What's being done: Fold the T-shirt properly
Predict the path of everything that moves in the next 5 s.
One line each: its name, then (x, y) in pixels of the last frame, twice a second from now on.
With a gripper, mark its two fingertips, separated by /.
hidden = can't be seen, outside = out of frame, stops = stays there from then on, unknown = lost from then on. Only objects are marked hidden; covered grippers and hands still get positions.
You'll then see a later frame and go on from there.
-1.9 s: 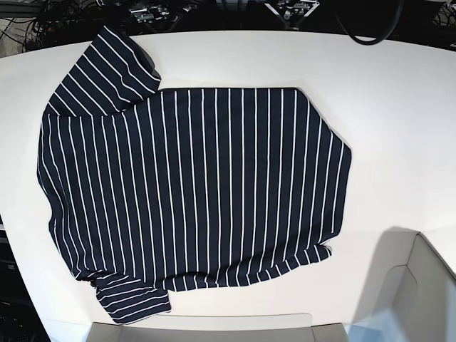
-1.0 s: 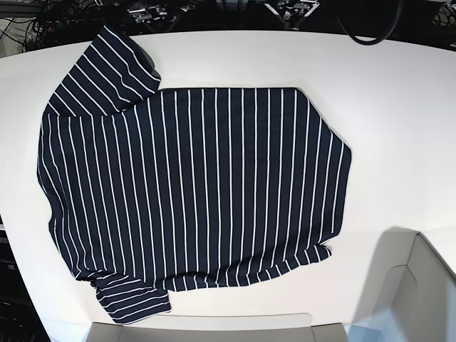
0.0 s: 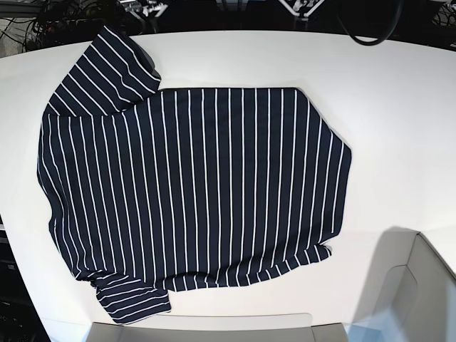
left gripper: (145, 33)/(156, 32) (133, 25)/(140, 25) (124, 22)/(131, 22) (121, 25)/(128, 25) (114, 35)/(123, 34) (79, 50)/(89, 52) (72, 56)/(82, 61) (71, 59)/(77, 59) (85, 63)/(92, 64) (93, 66)/(100, 68) (92, 66)/(99, 68)
right gripper: (295, 30)/(306, 30) (300, 23)/(309, 23) outside outside outside outside outside outside outside (344, 83)/(361, 81) (330, 105)/(340, 106)

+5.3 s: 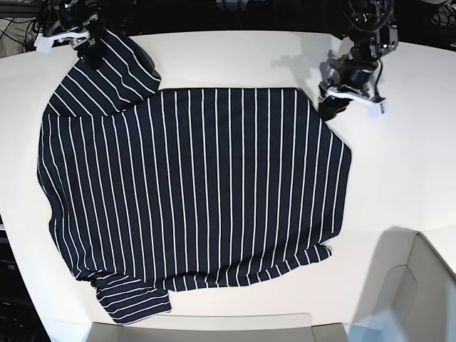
navy white-striped T-shirt: (183, 183) (183, 183) (183, 182) (183, 180) (188, 167) (193, 168) (195, 178) (194, 193) (192, 201) stops
left gripper: (90, 66)/(98, 68) (92, 71)/(98, 72) (88, 69)/(94, 69) (81, 63)/(85, 63) (73, 60)/(78, 60) (76, 79)/(80, 79) (65, 107)/(69, 106) (45, 142)/(49, 141) (52, 173)/(56, 172) (63, 191)/(68, 189) (69, 194)/(73, 192)
right gripper: (321, 118)/(328, 120) (320, 122)/(326, 124) (320, 120)/(326, 122) (322, 114)/(326, 116) (333, 99)/(338, 101) (340, 104)/(344, 106) (344, 121)/(348, 123) (346, 146)/(351, 148) (348, 171)/(352, 174) (349, 185)/(354, 188) (344, 179)/(353, 182)

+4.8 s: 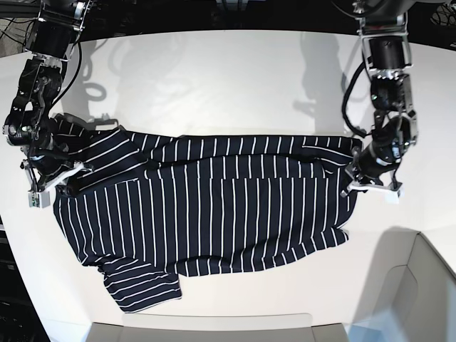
left gripper: (68, 196)/(73, 194) (70, 190)/(74, 189) (71, 186)/(75, 185) (73, 181)/(78, 180) (73, 179)/(78, 178) stops
right gripper: (347, 186)/(354, 190) (341, 168)/(352, 172) (337, 153)/(349, 154) (324, 153)/(334, 155) (324, 156)/(334, 157) (332, 146)/(343, 147) (347, 151)/(358, 152) (346, 135)/(355, 141) (330, 138)/(336, 145) (326, 145)/(331, 151) (324, 155)/(329, 160)

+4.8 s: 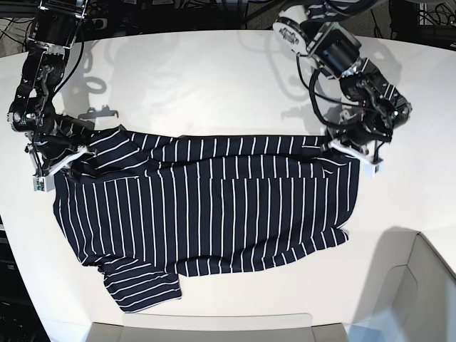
left gripper: (74, 177)/(78, 175) (74, 177)/(78, 176) (71, 186)/(75, 185) (69, 199)/(73, 197) (61, 202)/(65, 200) (62, 208)/(67, 207) (62, 222)/(66, 220) (72, 230)/(82, 228) (69, 225)/(81, 222) (58, 199)/(68, 195) (68, 177)/(75, 172)
right gripper: (323, 149)/(328, 155) (325, 165)/(329, 169) (331, 165)/(335, 169) (333, 165)/(338, 170) (348, 175)/(356, 180) (353, 180)/(361, 185) (356, 183)/(363, 189) (352, 176)/(359, 182) (331, 175)/(339, 181) (295, 178)/(303, 184) (291, 172)/(296, 176)

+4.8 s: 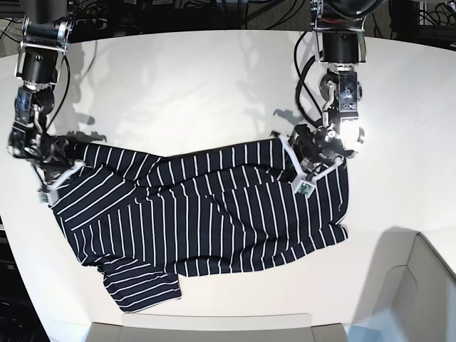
navy white-striped T-shirt: (192, 210) (196, 204) (200, 199) (202, 192) (202, 184) stops
left gripper: (63, 183)/(71, 177) (75, 168)/(81, 163) (87, 154)/(92, 149) (93, 142)/(98, 138) (92, 136)/(96, 131) (92, 135)/(97, 130) (94, 135)/(98, 131) (94, 135)/(98, 131) (96, 135)/(100, 131) (99, 135)/(104, 131) (101, 135)/(105, 131)
right gripper: (284, 175)/(289, 179) (301, 167)/(306, 171) (318, 160)/(322, 163) (341, 137)/(346, 141) (374, 90)/(382, 95) (381, 108)/(392, 114) (376, 116)/(384, 123) (377, 110)/(385, 117) (375, 115)/(384, 123) (371, 120)/(377, 129) (369, 120)/(375, 128)

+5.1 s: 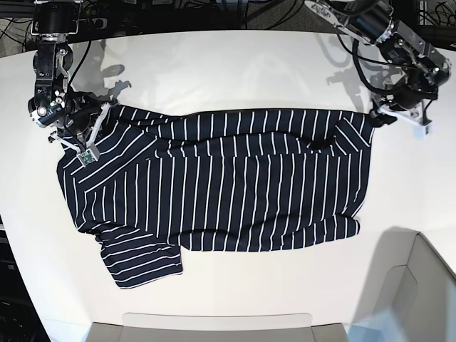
navy white-striped T-shirt: (204, 182) (204, 182) (204, 182) (204, 182) (204, 182) (205, 181) (215, 176) (247, 153) (259, 143) stops
left gripper: (101, 135)/(105, 131) (101, 135)/(105, 131) (101, 135)/(105, 131) (101, 135)/(105, 131) (101, 135)/(105, 131) (101, 135)/(106, 130) (103, 130)/(108, 125) (114, 104)/(119, 100) (122, 91)/(127, 87) stops
right gripper: (370, 119)/(375, 127) (366, 122)/(371, 130) (367, 124)/(372, 132) (372, 123)/(377, 131) (368, 124)/(374, 132) (363, 123)/(367, 130) (372, 112)/(377, 118) (398, 81)/(402, 86) (411, 72)/(416, 78) (430, 79)/(437, 85) (403, 85)/(412, 91)

